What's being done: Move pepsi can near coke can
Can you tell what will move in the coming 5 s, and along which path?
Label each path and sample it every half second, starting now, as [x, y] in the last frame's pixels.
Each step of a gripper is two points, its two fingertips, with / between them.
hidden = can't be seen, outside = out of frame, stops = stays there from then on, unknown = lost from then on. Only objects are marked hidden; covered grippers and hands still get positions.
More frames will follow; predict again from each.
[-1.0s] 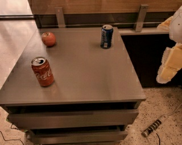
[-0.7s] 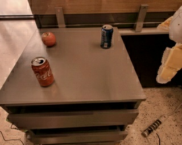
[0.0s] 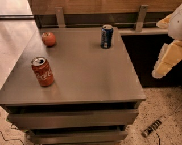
robot gripper: [156, 75]/[157, 25] [146, 64]/[158, 22] [137, 53]/[160, 20] [129, 45]/[157, 17] [125, 42]/[153, 16] [122, 40]/[148, 17] [117, 39]/[141, 20] [109, 40]/[131, 23] [102, 42]/[121, 26] [100, 40]/[116, 28] [99, 37]/[106, 30]

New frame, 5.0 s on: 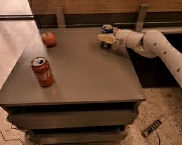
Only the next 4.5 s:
blue pepsi can: [107, 37] [106, 37] [107, 36] [108, 34] [110, 34] [104, 44] [98, 54] [86, 65] [79, 71] [78, 72]
robot gripper: [99, 37]/[106, 30] [99, 37]/[105, 30] [100, 36]/[105, 29] [101, 34]/[106, 28] [102, 35]/[108, 27] [96, 45]/[102, 36] [89, 56]/[96, 46] [77, 68]/[83, 56] [70, 75]/[76, 62] [70, 75]/[76, 62]

